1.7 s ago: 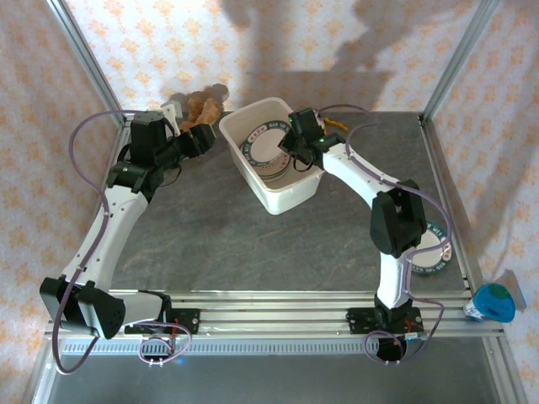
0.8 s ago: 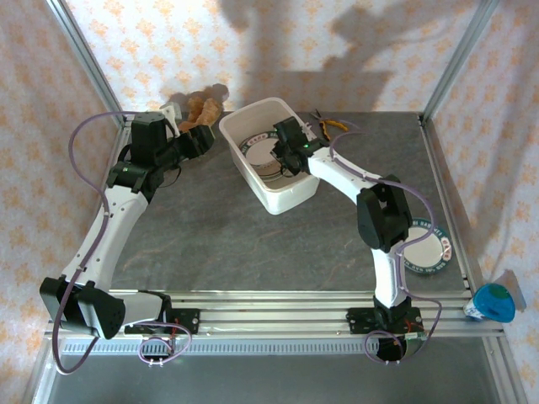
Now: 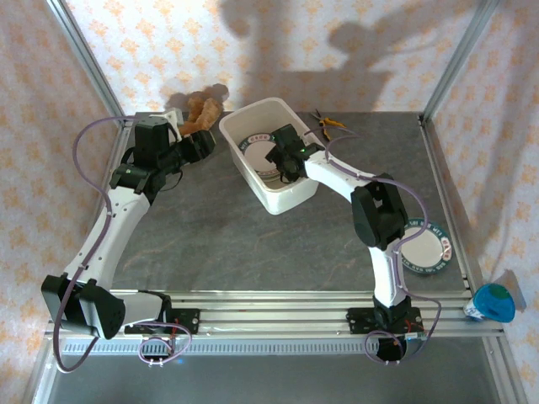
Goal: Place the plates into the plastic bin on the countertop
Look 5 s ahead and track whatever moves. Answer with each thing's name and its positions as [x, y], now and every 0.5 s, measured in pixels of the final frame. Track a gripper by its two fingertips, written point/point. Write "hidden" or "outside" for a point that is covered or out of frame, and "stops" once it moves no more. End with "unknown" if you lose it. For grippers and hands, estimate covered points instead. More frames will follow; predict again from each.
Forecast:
white plate with green lettered rim: [422, 246] [422, 246] [422, 246] [422, 246] [422, 246] [422, 246] [421, 242] [416, 236] [404, 221] [391, 204] [385, 198]
robot's left gripper: [192, 144]/[210, 138] [196, 144]/[213, 138] [204, 152]/[221, 147] [209, 154]/[225, 150] [210, 155]/[226, 152] [223, 150]/[239, 147] [227, 145]/[244, 142] [231, 144]/[248, 141] [232, 146]/[249, 143] stops
robot's right gripper: [274, 158]/[289, 171] [281, 139]/[304, 158] [352, 153]/[375, 176] [401, 224]/[416, 254] [416, 242]/[427, 272] [425, 252]/[435, 281] [427, 254]/[439, 281] [423, 245]/[432, 268] [398, 231]/[410, 249] [370, 210]/[384, 224] [388, 211]/[400, 230]

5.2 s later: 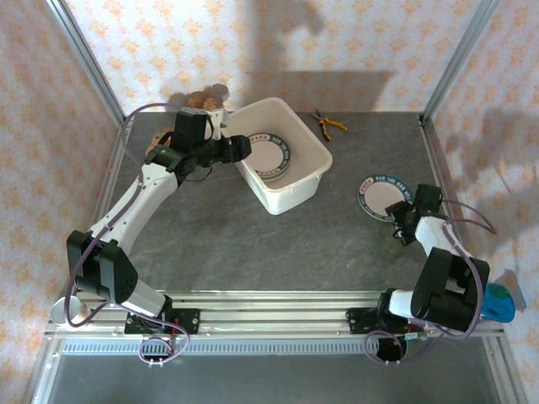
white plate with green lettered rim: [386, 198] [386, 198] [386, 198] [385, 197] [385, 197] [386, 197] [390, 194] [401, 175] [380, 138] [316, 124] [282, 127]
robot's left gripper: [232, 148]/[249, 146] [231, 150]/[248, 148] [231, 151]/[248, 149] [231, 150]/[248, 148] [231, 150]/[248, 147] [231, 149]/[248, 147] [233, 147]/[250, 144] [230, 138]/[246, 134] [220, 135]/[236, 130] [207, 137]/[224, 131] [203, 143]/[219, 136]
robot's right gripper: [392, 214]/[401, 233] [389, 210]/[394, 226] [391, 213]/[393, 226] [392, 209]/[394, 221] [391, 210]/[393, 221] [393, 215]/[393, 218] [399, 215]/[399, 215] [414, 198]/[414, 199] [397, 156]/[397, 156] [335, 125]/[335, 125] [301, 139]/[301, 139]

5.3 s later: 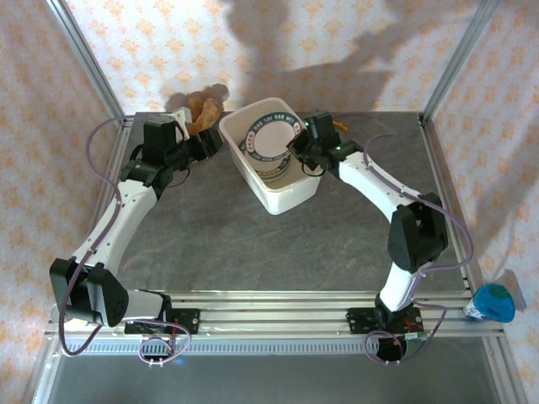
white plate with green lettered rim: [275, 137] [274, 145] [270, 148] [267, 151] [265, 153] stops
robot's left gripper: [202, 143]/[218, 137] [201, 144]/[217, 137] [200, 146]/[216, 139] [196, 146]/[213, 139] [195, 149]/[212, 142] [195, 151]/[212, 144] [194, 152]/[211, 145] [195, 152]/[212, 145] [184, 159]/[203, 153] [153, 192]/[183, 185] [152, 194]/[182, 188]
robot's right gripper: [293, 147]/[293, 147] [290, 154]/[290, 154] [287, 151]/[287, 151] [280, 158]/[280, 158] [282, 167]/[282, 167] [279, 168]/[281, 172] [274, 163]/[284, 176] [277, 146]/[299, 165] [329, 122]/[360, 135] [387, 197]/[417, 210] [364, 190]/[393, 197]

